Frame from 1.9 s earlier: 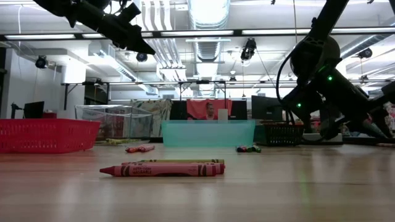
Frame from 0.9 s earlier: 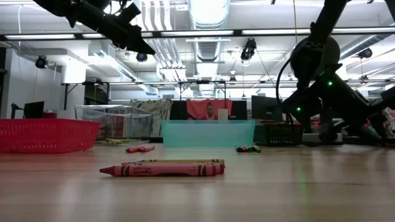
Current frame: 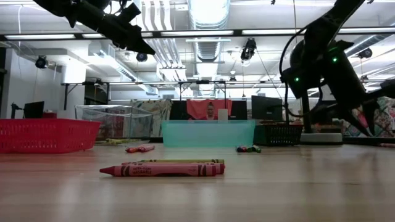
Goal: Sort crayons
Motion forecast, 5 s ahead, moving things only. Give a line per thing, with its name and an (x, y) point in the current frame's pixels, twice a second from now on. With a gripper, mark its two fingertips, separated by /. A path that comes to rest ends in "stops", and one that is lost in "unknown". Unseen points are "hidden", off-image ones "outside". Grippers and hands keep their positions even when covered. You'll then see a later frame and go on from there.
robot's right gripper: (373, 134)/(375, 133) (385, 139)/(387, 139) (380, 139)/(382, 138) (393, 142)/outside (381, 136)/(383, 135) (373, 132)/(376, 131) (370, 133)/(373, 133) (374, 135)/(382, 132) (394, 135)/outside (393, 139)/outside outside

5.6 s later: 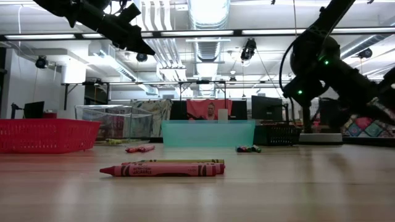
robot's left gripper: (153, 53)/(153, 53) (153, 53)/(153, 53) (153, 53)/(153, 53) (152, 54)/(153, 54) (152, 55)/(153, 55) (151, 58)/(152, 58) (151, 58)/(152, 58) (152, 59)/(153, 58) (158, 49)/(158, 48) (156, 27)/(156, 26) (155, 13)/(155, 11)
robot's right gripper: outside outside outside outside (389, 133)/(390, 133) (316, 145)/(316, 145) (295, 135)/(295, 135) (291, 126)/(290, 126) (321, 130)/(315, 130) (316, 147)/(310, 146) (312, 150)/(311, 150)

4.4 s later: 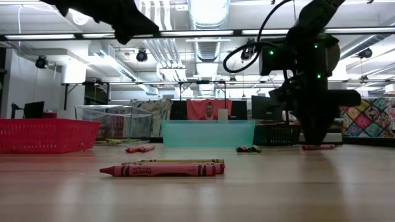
pink crayon: (318, 147) (323, 147) (283, 127) (211, 49) (191, 27) (185, 21) (181, 19) (177, 17) (123, 73) (57, 113) hidden
robot's left gripper: (157, 31)/(157, 30) (156, 16)/(155, 14) (156, 10)/(155, 7) (167, 22)/(164, 13) (179, 33)/(176, 26) (187, 32)/(183, 25) (186, 31)/(186, 30) (177, 29)/(177, 29) (117, 79)/(117, 79) (40, 113)/(40, 113) (34, 125)/(32, 125)
robot's right gripper: (317, 145)/(310, 144) (313, 150)/(311, 150) (279, 130)/(279, 130) (197, 31)/(197, 31) (186, 17)/(186, 17) (183, 11)/(183, 11) (183, 11)/(183, 13) (188, 12)/(186, 20) (194, 32)/(193, 39) (194, 33)/(193, 40) (196, 38)/(195, 46)

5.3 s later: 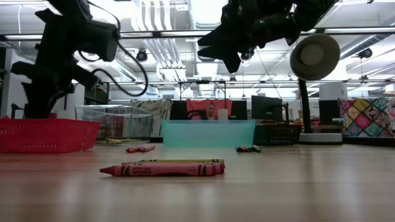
pink crayon: hidden hidden hidden hidden hidden hidden hidden hidden hidden (241, 82) (198, 92)
robot's left gripper: (39, 122)/(37, 122) (123, 78)/(122, 78) (159, 40)/(159, 40) (167, 47)/(167, 47) (171, 51)/(171, 51) (171, 51)/(171, 51) (171, 52)/(171, 51) (171, 52)/(171, 51) (170, 52)/(171, 52) (166, 54)/(166, 54) (154, 39)/(154, 38)
robot's right gripper: (198, 45)/(198, 53) (216, 71)/(218, 81) (301, 96)/(309, 108) outside outside outside outside outside outside (222, 70)/(222, 70) (185, 83)/(185, 83)

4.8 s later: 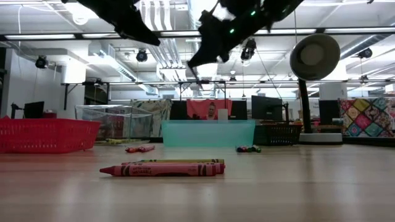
pink crayon: (195, 75) (204, 117) hidden hidden hidden hidden hidden hidden hidden hidden hidden
robot's left gripper: (158, 44)/(158, 44) (145, 37)/(145, 36) (141, 37)/(141, 36) (141, 37)/(141, 36) (140, 39)/(140, 38) (140, 39)/(140, 38) (147, 57)/(148, 55) (151, 92)/(153, 90) (152, 122)/(153, 121) (156, 127)/(157, 127) (146, 138)/(150, 137)
robot's right gripper: (189, 66)/(190, 66) (196, 111)/(196, 110) (203, 130)/(203, 130) (202, 131)/(202, 130) (200, 128)/(200, 126) (209, 89)/(210, 90) (229, 55)/(229, 57) (246, 58)/(246, 61) (248, 63)/(247, 65) (245, 62)/(244, 64) (238, 59)/(238, 62)

